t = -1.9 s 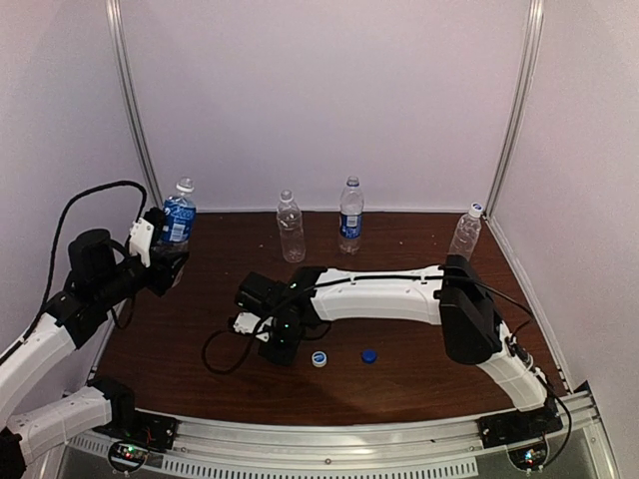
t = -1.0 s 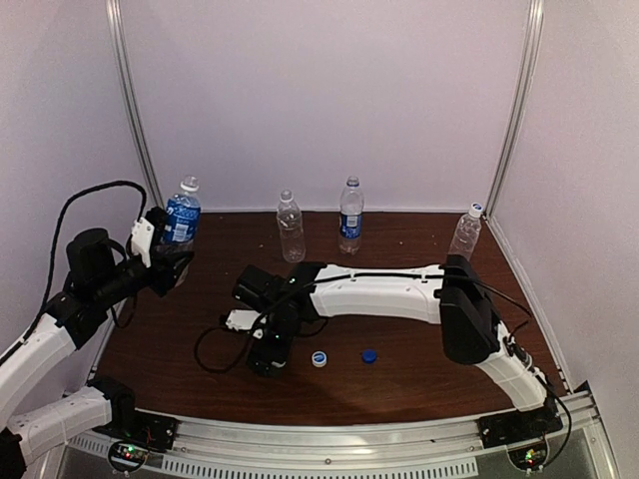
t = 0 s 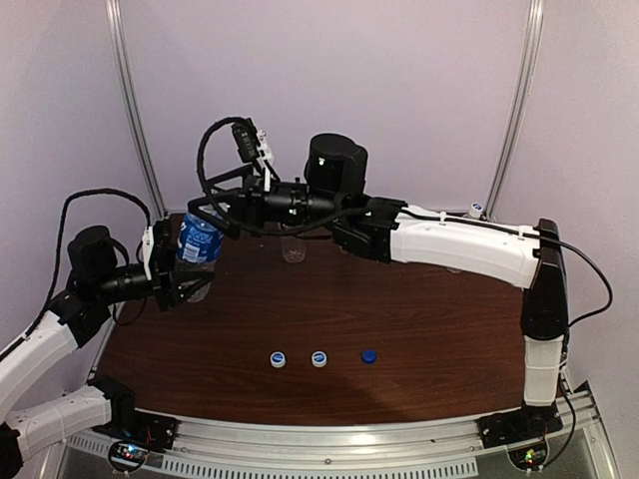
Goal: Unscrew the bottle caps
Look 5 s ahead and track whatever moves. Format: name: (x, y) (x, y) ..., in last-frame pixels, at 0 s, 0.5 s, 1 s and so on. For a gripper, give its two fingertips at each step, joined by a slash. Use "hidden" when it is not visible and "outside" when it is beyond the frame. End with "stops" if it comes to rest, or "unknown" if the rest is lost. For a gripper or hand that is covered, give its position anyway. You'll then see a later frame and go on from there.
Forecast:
blue-labeled plastic bottle: (199, 247) (208, 245) (255, 243) (284, 255) stops
robot's left gripper: (208, 257)/(213, 274) (207, 253)/(215, 279) (171, 278)/(197, 293) (162, 270)/(190, 284) stops
robot's right gripper: (192, 204)/(207, 185) (196, 198)/(200, 192) (246, 196)/(254, 190) (269, 222)/(277, 217) (271, 222)/(278, 218) (266, 227)/(287, 217) (262, 218)/(294, 202) (406, 116)/(444, 118) (465, 195)/(499, 193) (468, 209)/(491, 209) (469, 213)/(479, 213)

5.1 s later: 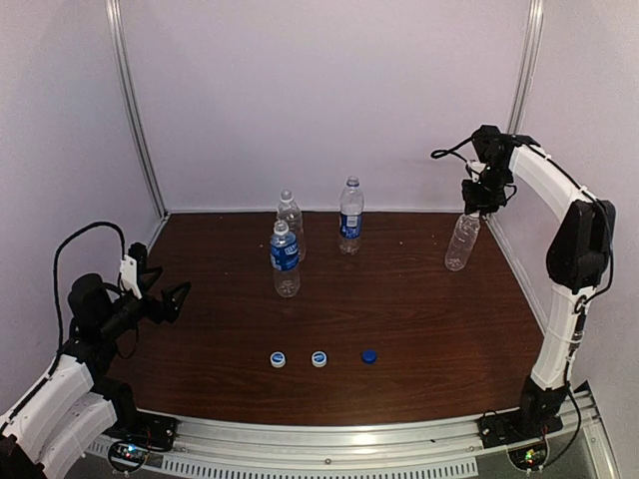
clear unlabeled plastic bottle: (463, 238) (372, 145) (212, 218) (198, 232) (189, 235) (187, 229) (185, 221) (184, 217) (184, 217) (192, 242) (200, 266)
white and blue bottle cap: (474, 210) (404, 126) (250, 192) (234, 203) (224, 204) (224, 211) (226, 217) (225, 214) (225, 214) (229, 230) (232, 244)
robot's left gripper: (161, 269)/(189, 284) (163, 230)/(190, 264) (169, 190)/(192, 236) (186, 221)/(201, 262) (189, 228)/(198, 253) (179, 224)/(189, 247) (166, 198)/(174, 217) (165, 197)/(173, 215) (165, 197)/(174, 215) (173, 203)/(181, 224) (210, 277)/(212, 301)
robot's right gripper: (469, 213)/(479, 213) (398, 127)/(409, 125) (238, 193)/(247, 187) (214, 209)/(222, 203) (215, 212)/(222, 205) (213, 199)/(240, 186) (217, 209)/(239, 207) (222, 210)/(231, 210) (221, 212)/(229, 212) (224, 214)/(231, 212) (230, 259)/(230, 243)

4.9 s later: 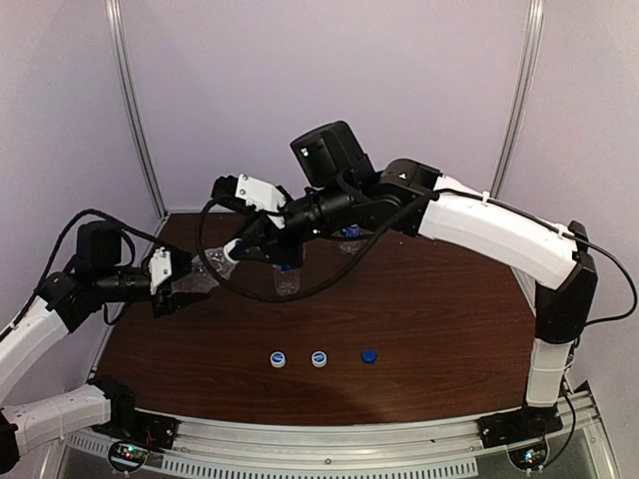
clear unlabeled plastic bottle: (202, 272) (196, 248) (189, 223) (188, 215) (189, 215) (190, 215) (202, 243) (211, 297) (216, 303) (217, 295) (205, 232)
white and blue bottle cap: (234, 250) (227, 224) (219, 199) (224, 200) (230, 205) (230, 207) (238, 234) (249, 285) (253, 293) (253, 283) (236, 214)
robot's left gripper: (205, 270)/(209, 294) (210, 273)/(213, 295) (181, 213)/(192, 231) (176, 201)/(185, 217) (174, 199)/(183, 214) (174, 200)/(183, 215) (178, 206)/(186, 220) (217, 294)/(218, 311) (219, 306)/(219, 323) (218, 302)/(218, 319) (194, 227)/(201, 241)
robot's right gripper: (232, 256)/(234, 242) (231, 279)/(234, 222) (229, 191)/(256, 175) (212, 200)/(235, 195) (216, 205)/(230, 202) (225, 211)/(239, 208) (229, 214)/(236, 211) (253, 290)/(250, 274) (260, 300)/(253, 285) (267, 302)/(250, 259) (250, 162)/(275, 133)

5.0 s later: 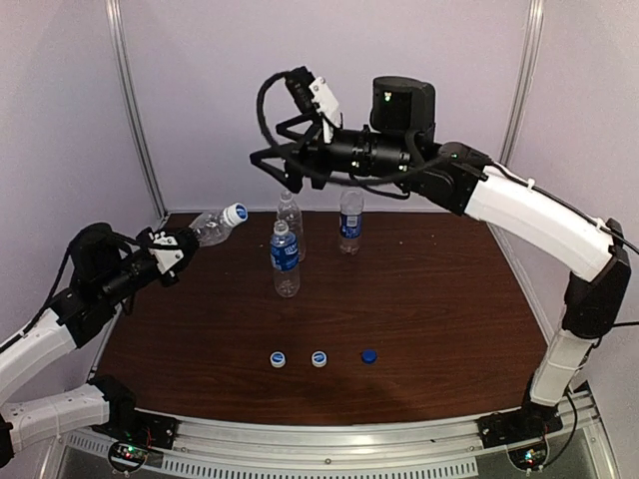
clear unlabeled plastic bottle: (205, 232) (192, 211) (192, 210) (205, 241) (209, 269) (184, 248) (177, 246) (186, 253) (200, 264) (209, 272) (209, 273)
white and blue bottle cap: (236, 214) (231, 200) (228, 200) (242, 231) (273, 239) hidden hidden (346, 336) stops
robot's left gripper: (194, 227)/(201, 241) (175, 197)/(183, 210) (175, 197)/(183, 210) (197, 230)/(203, 244) (214, 287)/(216, 302) (183, 248)/(192, 256) (179, 247)/(187, 254) (184, 250)/(192, 258) (216, 272)/(218, 285) stops
robot's right gripper: (250, 162)/(275, 133) (225, 204)/(247, 200) (227, 198)/(235, 197) (241, 238)/(246, 227) (274, 260)/(273, 242) (359, 273)/(367, 265) (342, 340)/(350, 333) (319, 324)/(347, 299) (216, 213)/(239, 172) (192, 253)/(205, 220) (197, 235)/(202, 222)

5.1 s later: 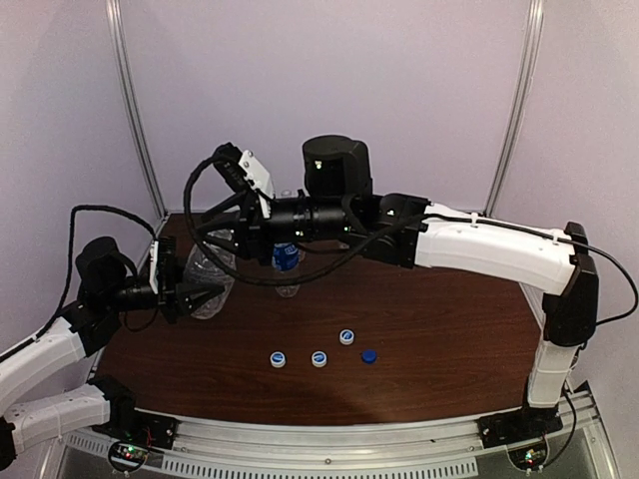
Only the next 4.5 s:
clear unlabeled plastic bottle: (209, 273) (257, 251) (306, 257) (343, 265) stops
robot's left gripper: (221, 273)/(223, 286) (213, 259)/(224, 302) (156, 265)/(186, 275) (150, 268)/(180, 276) (150, 268)/(181, 276) (150, 268)/(181, 276) (150, 268)/(181, 276) (150, 267)/(180, 275) (142, 268)/(173, 271) (135, 269)/(165, 269)
robot's right gripper: (197, 234)/(203, 222) (240, 210)/(248, 201) (325, 193)/(336, 188) (330, 226)/(340, 222) (331, 223)/(341, 219) (330, 227)/(341, 222) (317, 231)/(352, 217) (344, 175)/(382, 166) (501, 229)/(539, 241) (528, 266)/(560, 289)

